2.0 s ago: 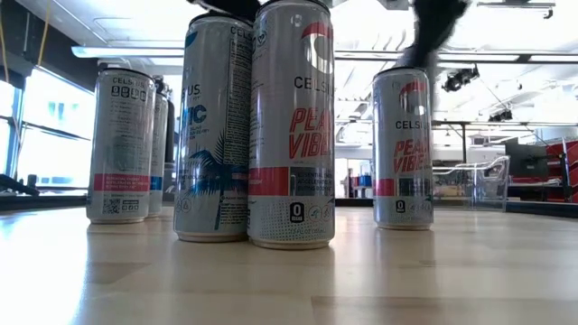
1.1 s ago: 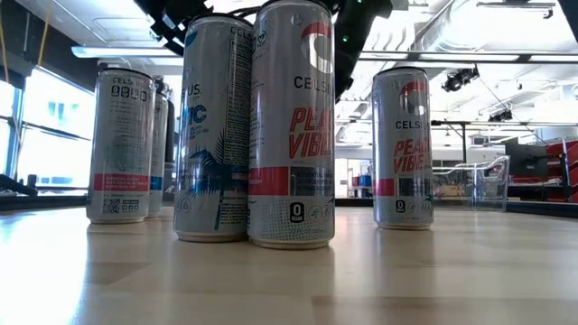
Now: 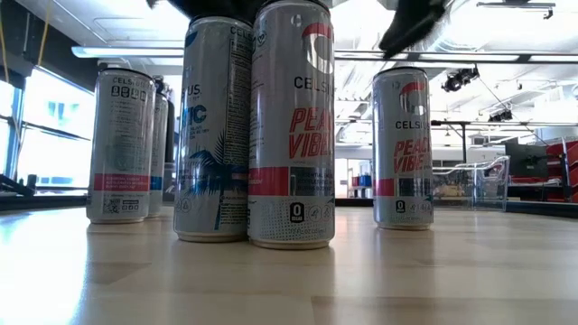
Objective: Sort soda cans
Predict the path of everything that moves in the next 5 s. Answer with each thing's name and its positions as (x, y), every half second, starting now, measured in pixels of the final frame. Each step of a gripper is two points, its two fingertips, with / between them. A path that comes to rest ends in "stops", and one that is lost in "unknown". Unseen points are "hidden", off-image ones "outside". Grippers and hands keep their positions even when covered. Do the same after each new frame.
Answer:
robot's left gripper: (291, 88)/(304, 80) (303, 127)/(316, 123) (301, 128)/(311, 125) (226, 52)/(236, 51) (188, 95)/(201, 94) (199, 139)/(212, 137) (200, 141)/(218, 139) (182, 114)/(196, 115) (135, 152)/(146, 153) (118, 182)/(125, 185) (118, 182)/(123, 184)
robot's right gripper: (383, 49)/(387, 61) (415, 37)/(416, 61) (414, 40)/(416, 62) (414, 39)/(416, 62) (412, 41)/(415, 62) stops

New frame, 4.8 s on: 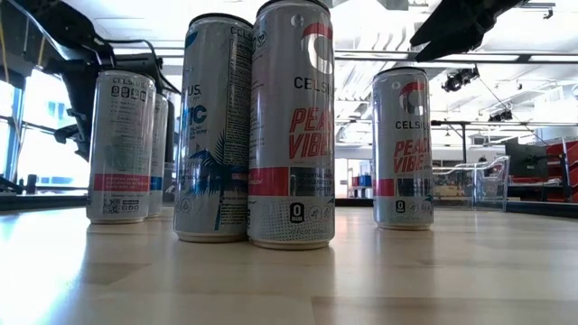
robot's left gripper: (112, 183)/(118, 185) (121, 180)/(125, 182) (137, 159)/(141, 160) (142, 141)/(147, 141) (192, 98)/(194, 95) (220, 53)/(221, 50) outside (249, 7)/outside (227, 55)/(227, 50) (222, 37)/(221, 29) (204, 26)/(198, 13)
robot's right gripper: (410, 44)/(415, 61) (410, 44)/(415, 61) (409, 44)/(415, 62) (409, 44)/(415, 62) (396, 64)/(398, 76) (375, 49)/(370, 65) outside/(366, 30) (449, 1)/(438, 32) (445, 2)/(419, 29) outside/(430, 18) (480, 14)/(443, 52)

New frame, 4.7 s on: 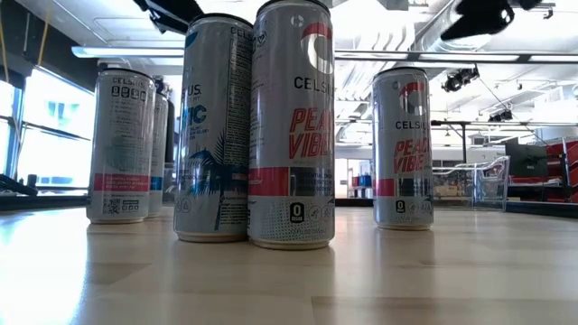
Peach Vibe Celsius can: (403, 148) (402, 149) (401, 149) (389, 146) (336, 133) (324, 143) (314, 152) stops
robot's left gripper: (215, 43)/(214, 35) (199, 13)/outside (202, 36)/(196, 25) (219, 30)/(215, 19) (256, 49)/(256, 38) (257, 53)/(258, 40) (264, 49)/(267, 34) (309, 55)/(311, 31) (328, 92)/(335, 73) (321, 110)/(324, 98) (320, 110)/(323, 101)
robot's right gripper: (458, 12)/(443, 40) (450, 11)/(416, 46) (394, 83)/(378, 100) (377, 82)/(368, 95) (321, 90)/(319, 104) (302, 95)/(302, 111) (297, 54)/(301, 74) outside/(368, 3) outside outside/(391, 3) outside/(392, 6)

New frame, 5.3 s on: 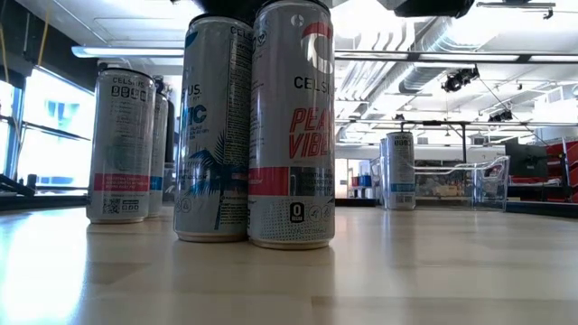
robot's left gripper: (308, 94)/(312, 88) outside outside outside outside outside outside outside outside (208, 5)/outside (100, 62)/(108, 33)
robot's right gripper: outside/(395, 15) outside/(396, 16) outside/(392, 7) outside/(392, 6) outside/(391, 4) outside/(390, 4) outside/(388, 0) outside/(388, 2) outside/(390, 7) outside/(394, 18) outside/(395, 20)

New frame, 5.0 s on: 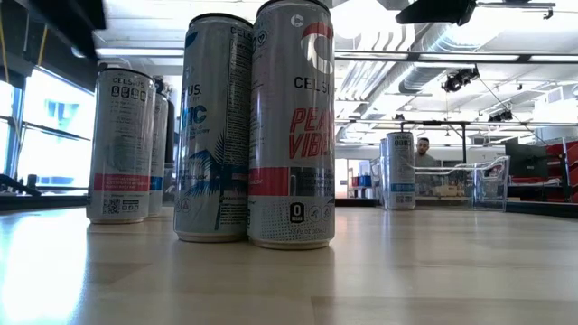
pink-striped Celsius can: (121, 146) (121, 146) (121, 146) (120, 144) (115, 132) (111, 29) hidden hidden hidden hidden hidden
robot's left gripper: (100, 62)/(108, 33) (94, 74)/(113, 55) (114, 87)/(136, 74) (125, 100)/(145, 93) (126, 94)/(135, 88) outside outside outside outside outside outside

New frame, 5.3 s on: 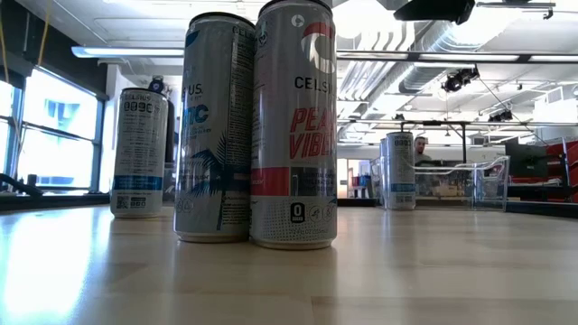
blue-striped Celsius can: (140, 153) (140, 153) (140, 153) (141, 153) (146, 154) (159, 148) (181, 135) hidden (334, 148) (356, 125) (377, 102)
robot's left gripper: outside (223, 31)/(235, 16) (109, 54)/(108, 33) (94, 139)/(95, 131) (128, 147)/(127, 148) (155, 152)/(158, 149) (188, 129)/(195, 126) (259, 143)/(270, 143) (341, 156)/(352, 155) (363, 165)/(375, 162) (358, 156)/(375, 148)
robot's right gripper: outside/(393, 17) outside outside/(328, 20) outside/(329, 21) outside/(329, 21) (310, 15)/(312, 43) (257, 50)/(270, 67) (295, 83)/(306, 92) (358, 91)/(362, 102) (354, 110)/(358, 122) (354, 107)/(359, 117)

